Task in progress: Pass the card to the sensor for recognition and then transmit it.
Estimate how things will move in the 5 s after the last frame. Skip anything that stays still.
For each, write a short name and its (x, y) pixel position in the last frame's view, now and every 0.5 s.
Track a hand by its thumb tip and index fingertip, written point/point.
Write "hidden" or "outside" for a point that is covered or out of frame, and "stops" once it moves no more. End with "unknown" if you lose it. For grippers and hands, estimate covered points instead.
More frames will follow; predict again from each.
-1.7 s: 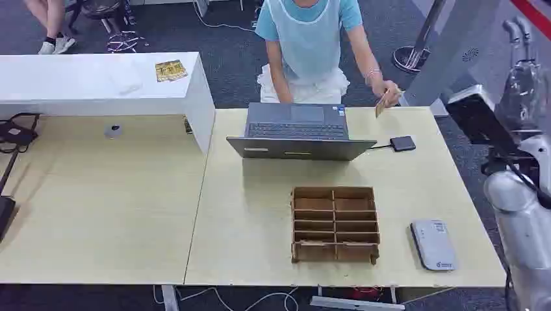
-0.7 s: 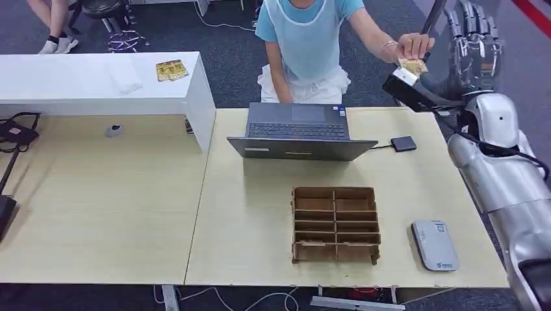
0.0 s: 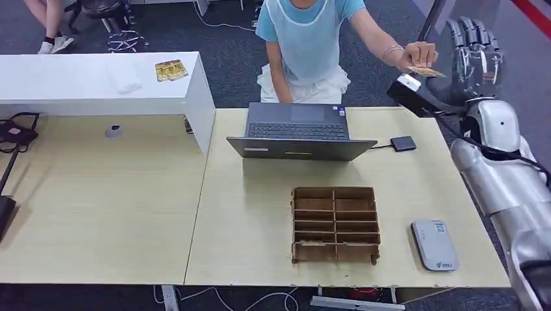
yellow printed card: (426, 71) (433, 72) (441, 73) (456, 84) (476, 131) (481, 177) (468, 199) (455, 213) (448, 222) (445, 230) (443, 240)
right robot hand: (428, 81)/(450, 21) (440, 80)/(455, 40) (452, 79)/(459, 58) (472, 88)/(478, 78) (496, 133)/(502, 126) (500, 176)/(507, 168) (484, 198)/(490, 189) (469, 211)/(475, 203) (462, 220)/(467, 212) (459, 228)/(464, 219) (456, 238)/(460, 229)
human hand on the left: (408, 68)/(417, 65) (411, 63)/(417, 58) (413, 59)/(418, 52) (381, 94)/(386, 93) (353, 114)/(357, 119) (350, 112)/(352, 117) stops

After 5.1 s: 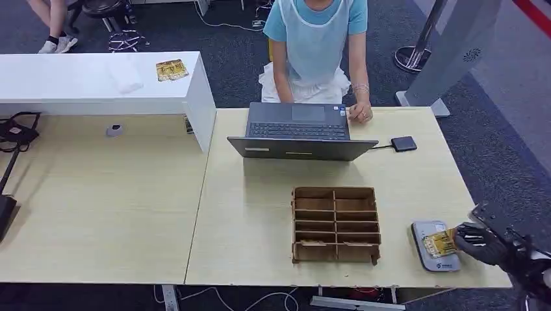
yellow printed card: (443, 242) (445, 244) (452, 224) (462, 140) (452, 86) (409, 75) (375, 82) hidden (373, 119) stops
right robot hand: (455, 240)/(459, 230) (458, 241)/(461, 232) (467, 222)/(472, 214) (475, 143)/(482, 132) (463, 90)/(470, 77) (417, 77)/(421, 62) (380, 82)/(381, 66) (376, 102)/(375, 49) (394, 89)/(438, 35) (418, 170)/(443, 127) (388, 251)/(446, 196)
human hand on the left: (350, 112)/(352, 117) (349, 112)/(351, 117) (349, 112)/(351, 117) (348, 111)/(351, 116) (352, 113)/(356, 119) (369, 98)/(374, 106) (364, 87)/(370, 95) (371, 107)/(379, 112) (366, 117)/(377, 120) (365, 119)/(376, 120) (362, 120)/(373, 122)

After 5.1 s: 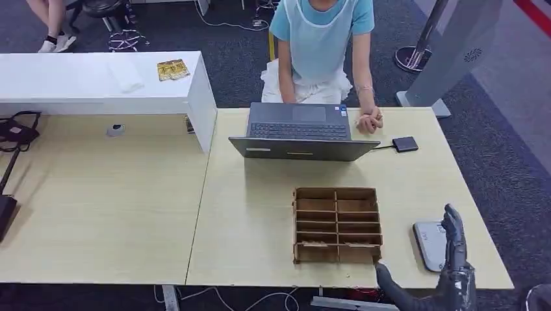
right robot hand: (380, 266)/(448, 207) (366, 274)/(414, 218) (353, 282)/(381, 229) (340, 290)/(348, 241) (351, 284)/(356, 235) (358, 280)/(363, 231) (361, 275)/(368, 227) (363, 269)/(371, 222) (363, 267)/(370, 220) stops

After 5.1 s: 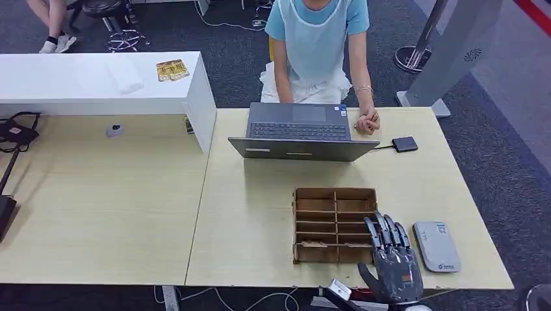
yellow printed card: (359, 246) (359, 246) (359, 246) (359, 246) (359, 246) (359, 246) (360, 246) (357, 239) (348, 222) (346, 220) (345, 217)
brown wooden organizer: (335, 225) (335, 225) (335, 225) (335, 225) (335, 225) (335, 225) (335, 225) (333, 219) (329, 205) (327, 203) (325, 201)
right robot hand: (360, 265)/(366, 218) (360, 263)/(365, 216) (358, 261)/(363, 215) (356, 259)/(360, 213) (359, 256)/(364, 213) (363, 255)/(369, 216) (367, 254)/(370, 223) (362, 245)/(362, 229) (340, 226)/(340, 214) (338, 228)/(337, 212) (337, 226)/(336, 210)

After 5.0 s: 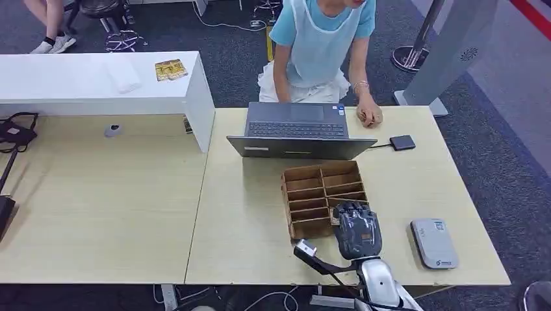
yellow printed card: (345, 217) (346, 217) (354, 216) (381, 210) (400, 205) (401, 199) (400, 188) (403, 165) (405, 142) (379, 110) (347, 83)
right robot hand: (337, 226)/(336, 210) (336, 225)/(336, 210) (344, 222)/(345, 208) (367, 211)/(369, 202) (388, 203)/(394, 195) (393, 196)/(402, 188) (395, 185)/(406, 177) (398, 161)/(411, 154) (401, 138)/(416, 130) (375, 106)/(390, 97) (342, 79)/(357, 68)
human hand on the left: (362, 119)/(367, 124) (362, 117)/(367, 123) (363, 116)/(369, 122) (364, 114)/(370, 120) (366, 113)/(372, 117) (366, 113)/(372, 117) (366, 112)/(372, 116) (364, 107)/(371, 111) (362, 103)/(370, 107) (351, 99)/(357, 104) (334, 92)/(339, 98)

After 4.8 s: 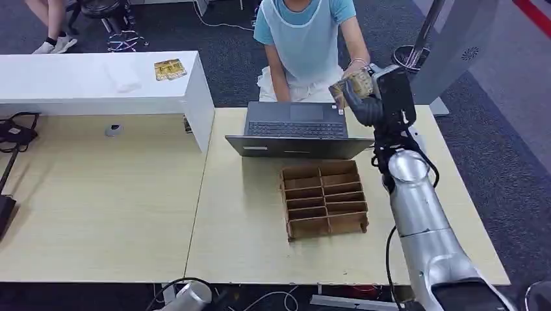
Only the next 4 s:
yellow printed card: hidden hidden hidden hidden (322, 72) (327, 75) (339, 77) (351, 77) (349, 75)
yellow printed card: (352, 88) (340, 77) (328, 66) (343, 64) (371, 65) (391, 69) (411, 79) (429, 95) (437, 102)
right robot hand: (347, 83)/(362, 73) (334, 72)/(351, 61) (321, 61)/(340, 48) (337, 59)/(356, 44) (364, 60)/(383, 46) (385, 64)/(401, 51) (406, 74)/(419, 63) (424, 90)/(436, 80) (431, 96)/(443, 88)
human hand on the left: (340, 96)/(344, 102) (325, 85)/(330, 92) (310, 73)/(316, 83) (325, 84)/(330, 88) (321, 75)/(327, 84) (324, 75)/(322, 84) (336, 77)/(334, 85) (349, 77)/(351, 85) (347, 75)/(344, 83)

